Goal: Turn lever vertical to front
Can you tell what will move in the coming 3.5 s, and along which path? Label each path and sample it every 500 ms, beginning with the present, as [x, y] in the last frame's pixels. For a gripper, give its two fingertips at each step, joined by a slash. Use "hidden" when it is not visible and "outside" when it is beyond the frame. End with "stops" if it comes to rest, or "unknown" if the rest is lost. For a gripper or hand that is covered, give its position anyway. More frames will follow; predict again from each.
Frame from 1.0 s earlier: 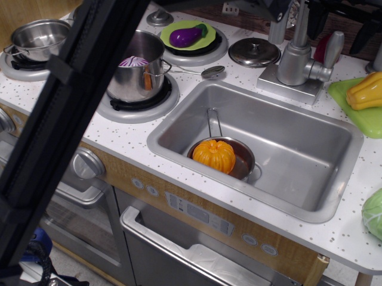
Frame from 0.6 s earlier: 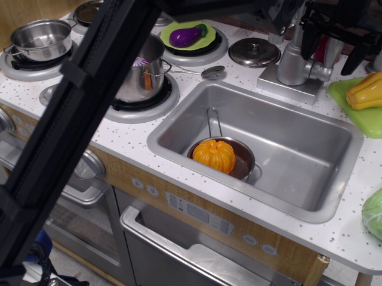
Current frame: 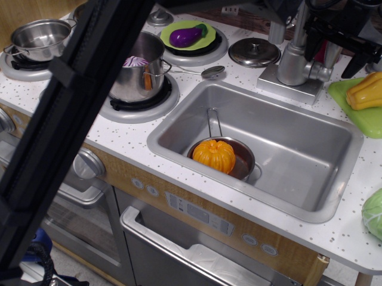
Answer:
silver faucet lever: [331, 54] [331, 54] [331, 54] [331, 55] [328, 61] [326, 66] [324, 71] [317, 88]
black robot gripper: [308, 60]/[345, 77] [316, 32]/[353, 50] [320, 33]/[356, 51] [324, 44]/[346, 55] [321, 52]/[339, 60] [318, 61]/[335, 68] [316, 67]/[332, 74] [317, 100]/[325, 102]

